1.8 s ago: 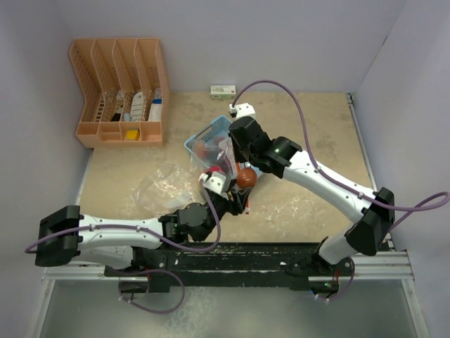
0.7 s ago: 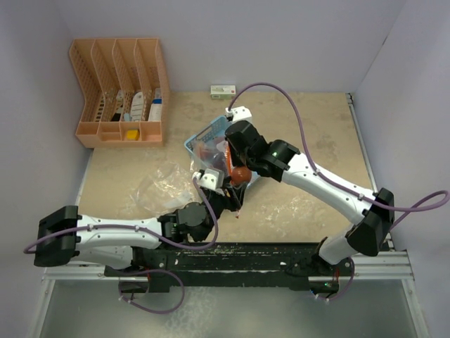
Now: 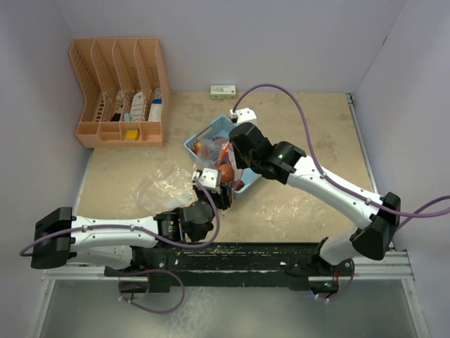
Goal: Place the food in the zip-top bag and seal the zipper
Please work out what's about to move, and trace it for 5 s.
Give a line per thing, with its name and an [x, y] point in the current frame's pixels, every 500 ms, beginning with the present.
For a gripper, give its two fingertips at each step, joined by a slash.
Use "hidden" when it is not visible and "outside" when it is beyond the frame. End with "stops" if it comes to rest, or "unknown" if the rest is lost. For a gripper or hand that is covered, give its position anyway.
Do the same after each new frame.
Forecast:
clear bag with orange zipper: [216, 168] [216, 169] [213, 164] [205, 150] [203, 143] [205, 142] [204, 143] [203, 167] [204, 182] [185, 201] [193, 201]
round brown potato: [225, 173] [227, 184] [223, 181] [210, 168] [206, 160] [207, 159] [206, 161] [197, 170] [199, 187] [182, 205] [187, 206]
red apple: hidden hidden [205, 168] [199, 157] [198, 145] [202, 143] [204, 145] [209, 167] [213, 186] [198, 217] [205, 213]
yellow lemon: hidden hidden [214, 187] [205, 176] hidden hidden hidden [193, 187] [187, 196] [167, 207] [174, 209]
green-orange mango: hidden hidden [210, 187] hidden hidden hidden hidden [199, 193] [189, 209] [167, 224] [176, 225]
robot's left gripper: [217, 176]/[231, 179] [219, 172]/[244, 181] [203, 171]/[227, 187] [209, 181]/[232, 199] [200, 176]/[226, 187] [198, 172]/[225, 180] [206, 174]/[207, 174] [184, 169]/[185, 170] [192, 183]/[192, 184] [170, 187]/[171, 189] [173, 195]/[173, 196]
robot's right gripper: [240, 154]/[240, 154] [236, 160]/[236, 160] [225, 149]/[226, 149] [208, 121]/[208, 121] [205, 120]/[205, 120] [208, 117]/[208, 117] [209, 120]/[209, 120] [230, 153]/[233, 152] [240, 154]/[261, 137] [200, 183]/[207, 153] [185, 195]/[180, 163]

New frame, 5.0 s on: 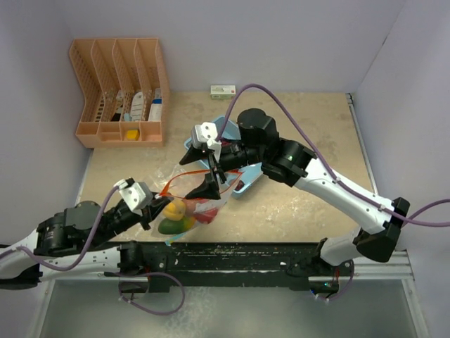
clear bag with orange zipper: [193, 201] [200, 203] [202, 208] [206, 205] [209, 205] [210, 206] [209, 206] [201, 205] [188, 202] [188, 206] [191, 210]
round brown potato: [188, 206] [190, 208] [195, 213] [201, 209] [204, 209] [205, 211] [204, 212] [194, 210] [181, 209] [185, 209] [191, 215]
red apple: [205, 213] [205, 217] [208, 222] [215, 218] [218, 218] [219, 221] [218, 222] [206, 220] [190, 215] [194, 214] [200, 221]
yellow lemon: [174, 209] [176, 212] [179, 212] [184, 207] [187, 206] [188, 208] [187, 208] [179, 208] [168, 209] [173, 212] [179, 218]
green-orange mango: [176, 225] [176, 227] [177, 227] [181, 218] [184, 216] [185, 218] [183, 217] [173, 217] [160, 219] [166, 224] [173, 231]
robot's left gripper: [173, 195]/[174, 196] [179, 196]/[180, 197] [179, 196]/[180, 197] [165, 178]/[185, 204] [176, 172]/[193, 196] [170, 176]/[180, 189] [183, 182]/[185, 186] [178, 184]/[178, 184] [183, 185]/[183, 185] [184, 187]/[184, 187] [186, 188]/[186, 188]
robot's right gripper: [185, 196]/[179, 164] [178, 211]/[170, 181] [183, 193]/[183, 192] [191, 188]/[191, 188] [193, 188]/[193, 188] [194, 189]/[194, 189] [195, 189]/[195, 189] [195, 192]/[197, 176] [184, 186]/[185, 163] [181, 192]/[179, 172] [179, 190]/[178, 180]

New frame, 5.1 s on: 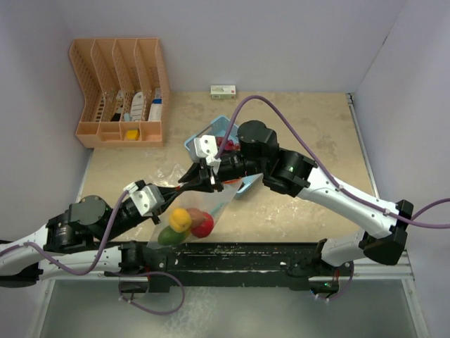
clear bag with orange zipper: [192, 211] [183, 210] [185, 203] [185, 194] [182, 190] [182, 192] [171, 182] stops
round brown potato: [193, 218] [181, 215] [182, 211] [182, 200] [180, 198] [182, 200] [172, 190] stops
red apple: [202, 225] [188, 222] [190, 220] [193, 209] [192, 207] [193, 207] [190, 202] [189, 200] stops
yellow lemon: [180, 220] [170, 218] [168, 211] [165, 198] [163, 194] [168, 199] [157, 190] stops
green-orange mango: [174, 234] [164, 232] [161, 223] [161, 207] [159, 204] [164, 211] [162, 208] [162, 206] stops
robot's left gripper: [186, 188]/[186, 188] [183, 187]/[183, 187] [175, 183]/[175, 183] [158, 169]/[158, 169] [146, 162]/[146, 162] [144, 159]/[144, 159] [148, 148]/[179, 160] [140, 146]/[172, 158] [144, 148]/[176, 162] [145, 148]/[176, 163] [149, 149]/[180, 164]
robot's right gripper: [179, 188]/[178, 183] [183, 184]/[183, 184] [198, 176]/[198, 176] [215, 179]/[215, 178] [228, 177]/[228, 177] [234, 173]/[246, 163] [222, 158]/[243, 144] [199, 177]/[214, 168] [192, 216]/[209, 209] [198, 218]/[213, 216] [195, 214]/[204, 213]

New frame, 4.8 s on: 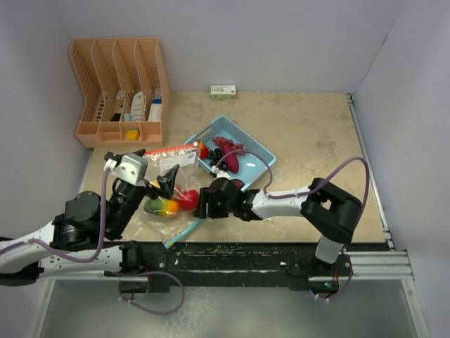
clear bag with orange zipper: [170, 181] [174, 178] [178, 175] [180, 174] [176, 179] [172, 182] stops
clear bag with blue zipper: [176, 202] [180, 199] [184, 196] [191, 194] [198, 199] [204, 204] [211, 206] [209, 197] [207, 188] [202, 183] [197, 177]
round brown potato: [172, 191] [175, 186] [178, 181] [180, 180] hidden hidden hidden hidden hidden hidden hidden
red apple: [188, 200] [190, 190] [193, 181] [195, 178] hidden hidden hidden hidden [195, 192] hidden hidden
yellow lemon: [157, 190] [162, 186] [166, 183] hidden [163, 190] [162, 191] [160, 192] hidden hidden hidden [160, 192]
green-orange mango: [162, 206] [168, 202] [173, 197] [182, 197] [182, 205] hidden hidden hidden [180, 209] stops
robot's left gripper: [148, 148]/[179, 164] [151, 150]/[181, 166] [149, 149]/[177, 169] [176, 154]/[199, 177] [195, 166]/[214, 191] [207, 176]/[222, 197] [211, 180]/[222, 195] [216, 187]/[216, 187] [197, 172]/[197, 172] [141, 139]/[141, 139] [191, 165]/[191, 165]
robot's right gripper: [195, 215]/[208, 214] [200, 215]/[200, 215] [207, 197]/[207, 197] [216, 185]/[216, 185] [218, 177]/[218, 177] [218, 176]/[218, 176] [217, 174]/[217, 174] [217, 177]/[224, 173] [238, 158]/[257, 152] [245, 122]/[265, 123] [227, 147]/[240, 146]

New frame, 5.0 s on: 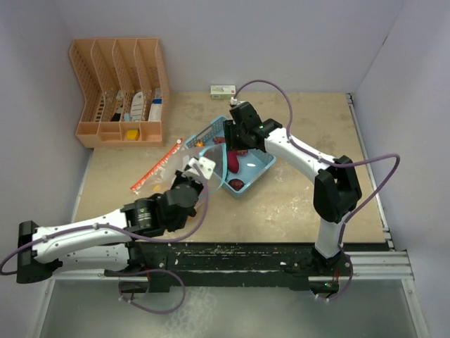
clear bag with blue zipper: [197, 177] [194, 176] [191, 175] [190, 174] [191, 173] [193, 169] [193, 165] [193, 164] [193, 163] [189, 163] [187, 162]
purple sweet potato: [232, 160] [232, 160] [232, 161] [234, 161] [236, 156] [230, 151] [222, 153] [221, 152] [217, 162] hidden [165, 177]
robot's left gripper: [193, 168]/[193, 168] [191, 169]/[191, 169] [187, 170]/[187, 170] [188, 170]/[188, 170] [192, 170]/[192, 170] [202, 165]/[202, 165] [204, 161]/[204, 161] [204, 159]/[204, 159] [203, 157]/[203, 157] [198, 155]/[198, 155] [192, 154]/[192, 154]
robot's right gripper: [227, 148]/[240, 146] [226, 156]/[236, 155] [233, 154]/[234, 154] [228, 167]/[241, 165] [234, 152]/[244, 151] [233, 143]/[242, 142] [212, 160]/[219, 159] [222, 155]/[231, 155] [210, 167]/[218, 167] [200, 159]/[219, 158] [224, 147]/[243, 145]

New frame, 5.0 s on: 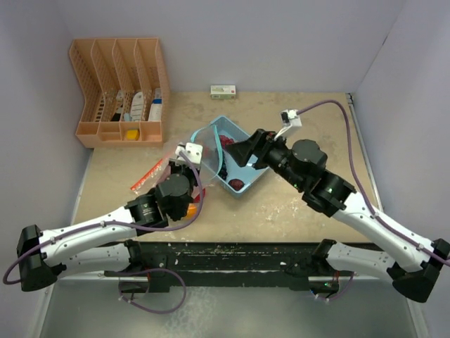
clear bag with blue zipper: [187, 162] [177, 156] [178, 160] [178, 162] [180, 164] [183, 163] [184, 163] [179, 164] [177, 165] [180, 170] [181, 172]
purple sweet potato: [165, 177] hidden hidden hidden hidden [165, 183] [165, 183] [158, 183] stops
black grape bunch: [219, 163] [219, 163] [219, 163] [219, 162] [225, 148] [230, 142] [214, 154] [201, 158] hidden [196, 179] [194, 181]
robot's left gripper: [191, 154]/[191, 154] [170, 149]/[170, 149] [173, 154]/[173, 154] [170, 155]/[170, 155] [172, 157]/[172, 157] [184, 158]/[184, 158] [190, 159]/[190, 159] [187, 157]/[187, 157] [182, 159]/[182, 159] [187, 156]/[187, 156] [183, 157]/[183, 157]
robot's right gripper: [225, 146]/[244, 144] [219, 144]/[239, 145] [213, 164]/[232, 162] [216, 166]/[219, 166] [227, 150]/[228, 150] [237, 136]/[238, 136] [209, 154]/[210, 153] [192, 161]/[192, 160] [184, 171]/[205, 161] [198, 161]/[221, 149] [228, 143]/[254, 141]

